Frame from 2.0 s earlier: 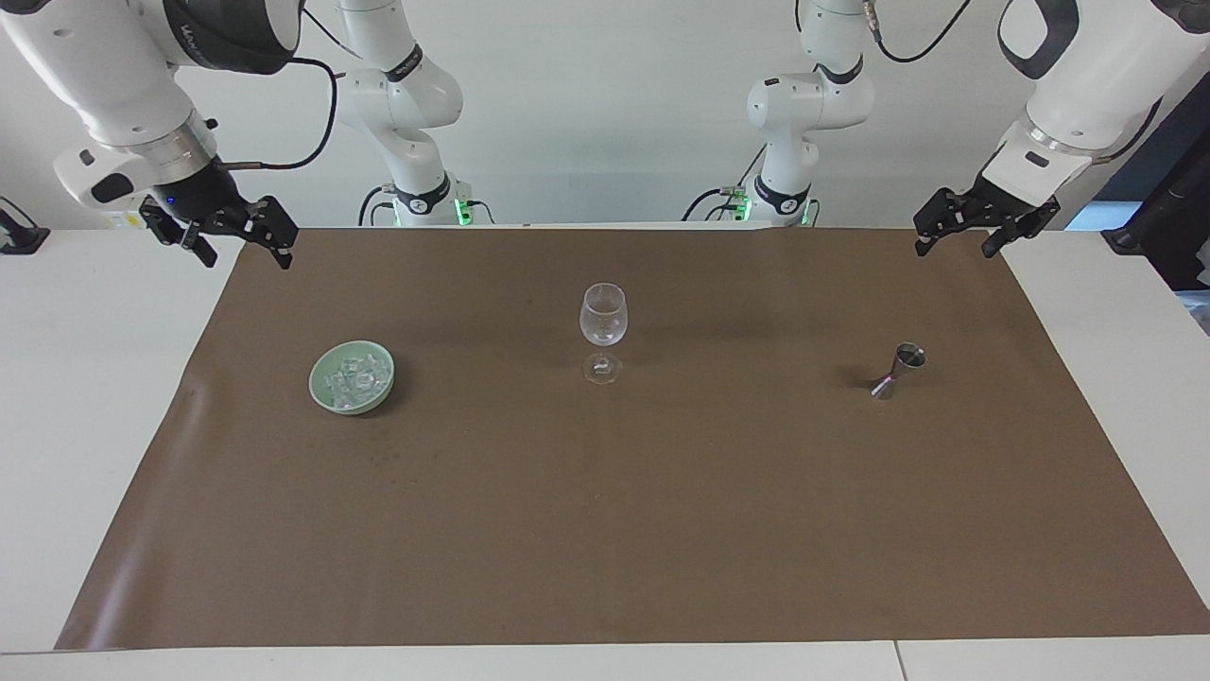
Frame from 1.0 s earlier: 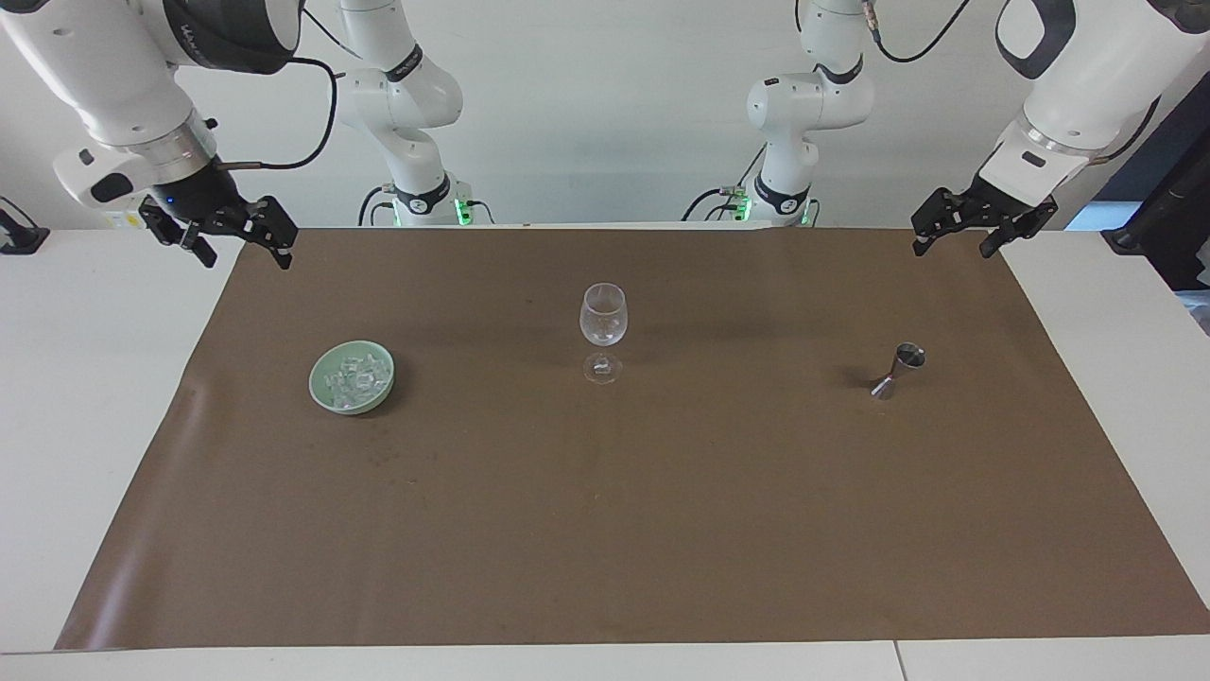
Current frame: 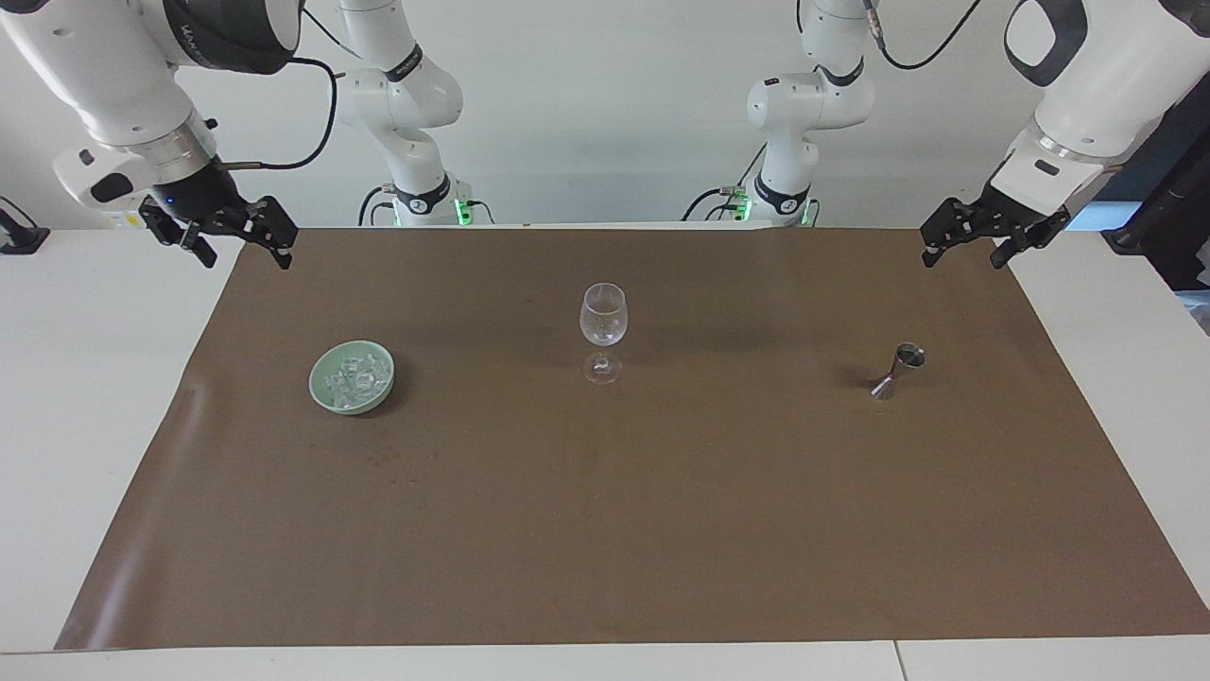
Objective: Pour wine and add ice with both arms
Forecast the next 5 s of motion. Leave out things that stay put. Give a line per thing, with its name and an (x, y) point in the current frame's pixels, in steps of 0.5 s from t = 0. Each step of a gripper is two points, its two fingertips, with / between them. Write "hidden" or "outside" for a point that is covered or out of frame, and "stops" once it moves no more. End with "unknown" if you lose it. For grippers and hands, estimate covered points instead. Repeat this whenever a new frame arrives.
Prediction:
robot's left gripper: (932, 263)/(995, 263) (946, 298)/(996, 287) (960, 338)/(973, 303) (976, 370)/(974, 328) (968, 397)/(959, 351) (959, 417)/(942, 372) (934, 401)/(912, 357) (915, 394)/(891, 352) (908, 392)/(881, 351) stops

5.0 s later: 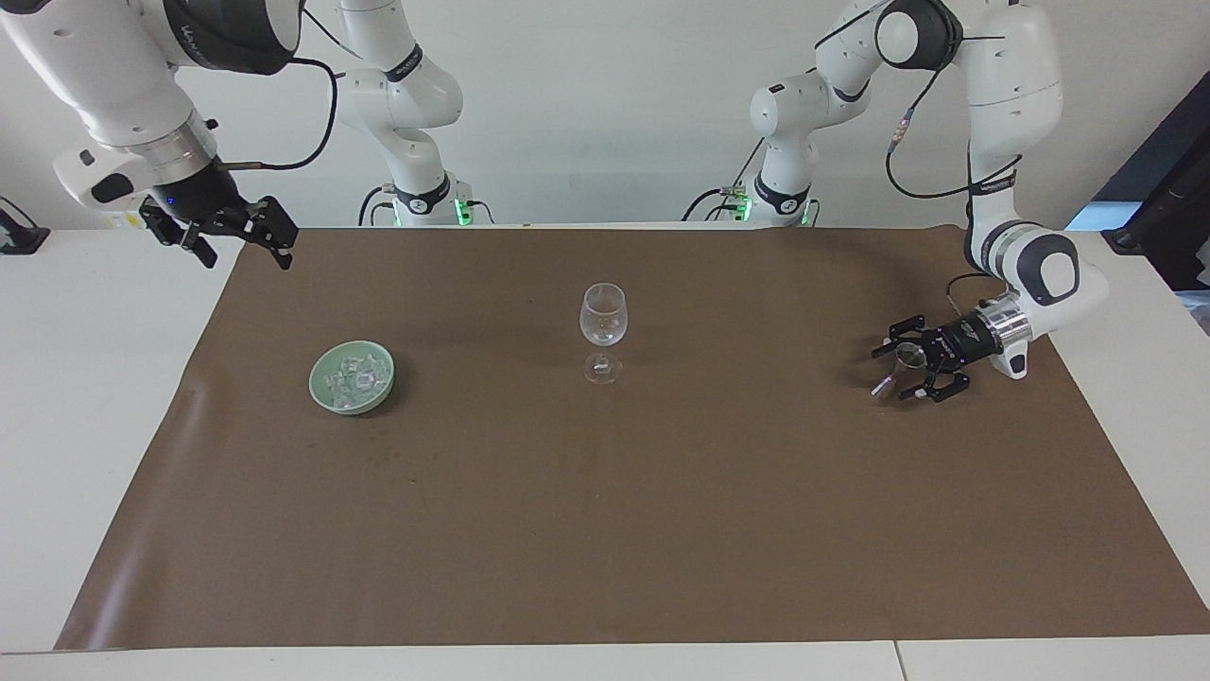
metal jigger: (898, 371) (898, 371) (896, 369) (896, 367) (893, 348) (849, 320) (780, 298) (710, 296) (670, 291) (657, 292) (651, 298)
robot's left gripper: (901, 397)/(876, 358) (897, 394)/(876, 363) (888, 385)/(881, 375) (889, 383)/(882, 373) (886, 362)/(880, 352) (838, 334)/(834, 323) (775, 313)/(772, 302) (701, 312)/(699, 300) (665, 307)/(664, 296) (655, 311)/(654, 300) (649, 315)/(650, 304)

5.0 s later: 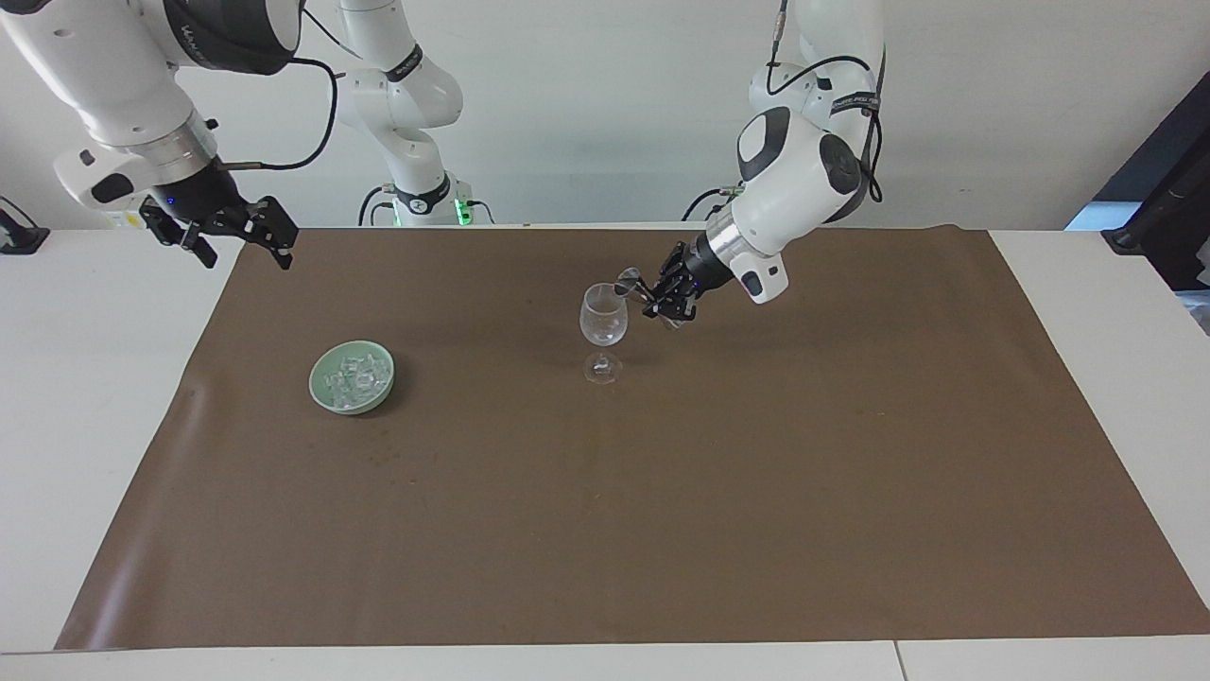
metal jigger: (650, 299) (649, 304) (650, 306) (646, 301) (645, 296) (645, 295) (645, 295) (647, 295) (665, 297) (722, 301) (810, 323)
robot's left gripper: (648, 314)/(649, 304) (648, 319)/(649, 309) (651, 322)/(653, 312) (645, 316)/(647, 307) (649, 311)/(652, 302) (646, 310)/(649, 301) (651, 311)/(654, 302) (650, 310)/(653, 302) (663, 312)/(665, 303) (721, 317)/(722, 306) (807, 340)/(803, 329)

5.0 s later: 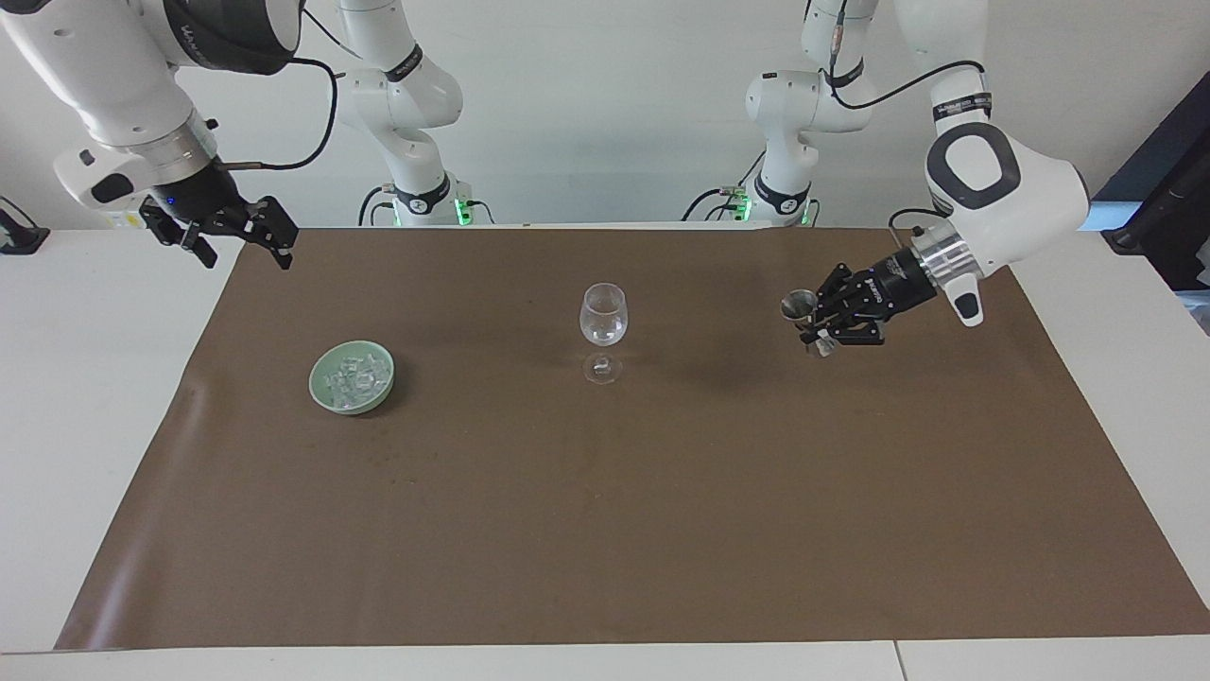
metal jigger: (807, 322) (860, 345) (887, 362) (900, 377) (901, 384) (889, 382) stops
robot's left gripper: (803, 339)/(799, 328) (860, 366)/(853, 355) (886, 381)/(878, 370) (895, 394)/(887, 384) (895, 400)/(886, 390) (884, 396)/(875, 387) (906, 404)/(874, 368) (936, 395)/(902, 358) (989, 388)/(965, 352) (996, 366)/(991, 331) (952, 331)/(984, 309)
robot's right gripper: (214, 262)/(284, 264) (214, 262)/(284, 264) (214, 262)/(284, 264) (214, 262)/(284, 264) (214, 262)/(284, 264) (214, 262)/(284, 264) (217, 259)/(287, 261) (245, 279)/(310, 279) (290, 316)/(350, 312) (310, 357)/(366, 350) (323, 378)/(373, 371)

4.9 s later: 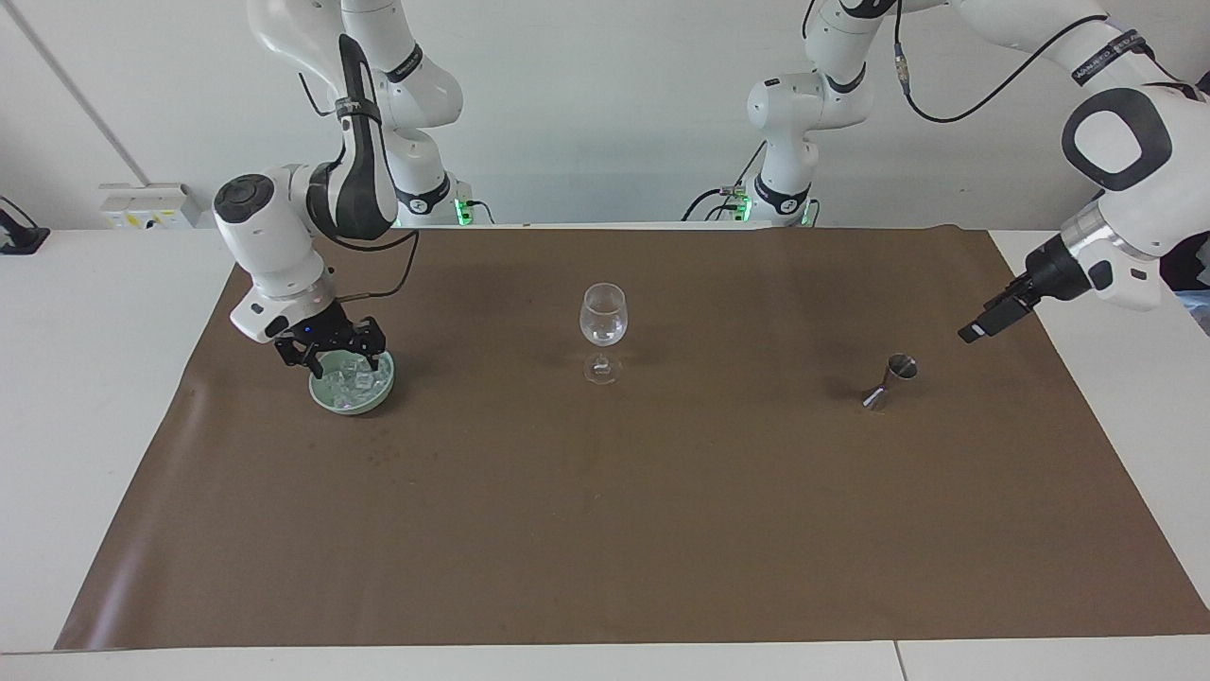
robot's left gripper: (966, 335)/(990, 310) (932, 303)/(982, 293) (938, 254)/(996, 248) (925, 233)/(986, 229) (928, 237)/(989, 234) (925, 243)/(987, 240) stops
robot's right gripper: (320, 374)/(373, 367) (330, 382)/(375, 376) (337, 382)/(372, 378) (341, 381)/(373, 376) (342, 380)/(373, 376) (340, 384)/(371, 380) (344, 383)/(371, 379) (348, 381)/(370, 378) stops

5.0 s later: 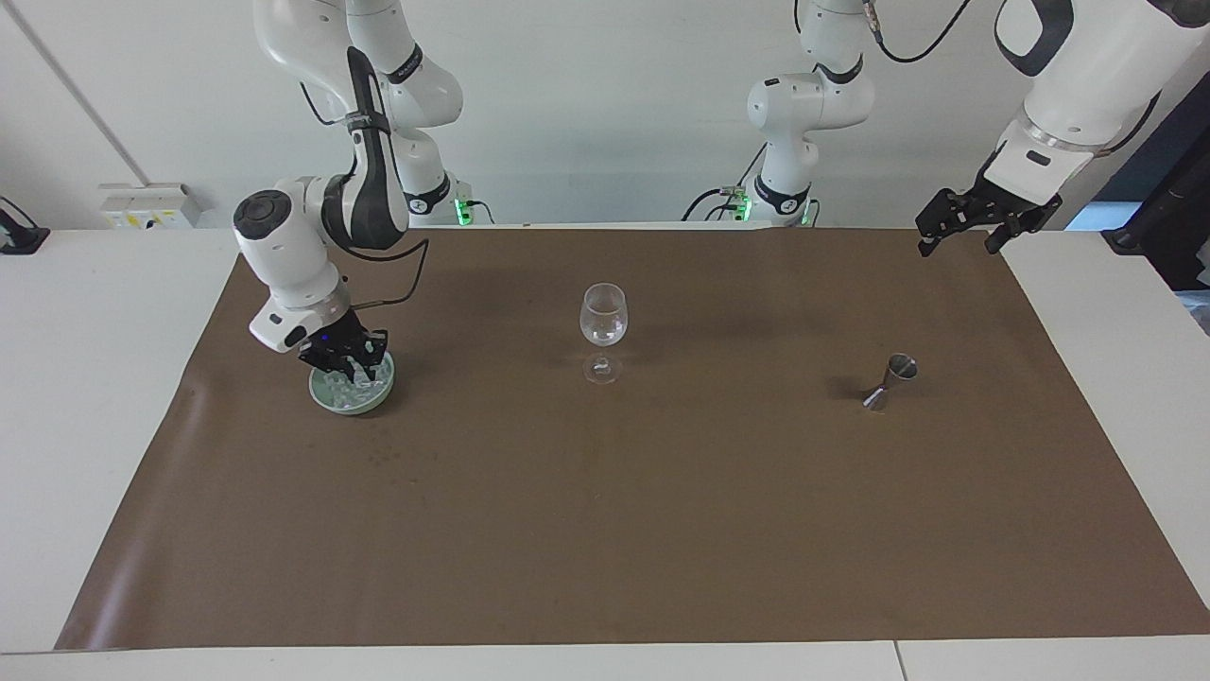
clear ice cube: (361, 376) (396, 333) (532, 293) (608, 293) (612, 295) (609, 295) (606, 319) (605, 329) stops
robot's right gripper: (356, 381)/(371, 378) (381, 336)/(399, 333) (526, 292)/(544, 291) (606, 298)/(624, 297) (604, 300)/(621, 299) (601, 298)/(618, 297) (596, 297)/(624, 295) (589, 294)/(621, 293) (491, 308)/(549, 311) (335, 273)/(398, 280) (271, 262)/(335, 272)

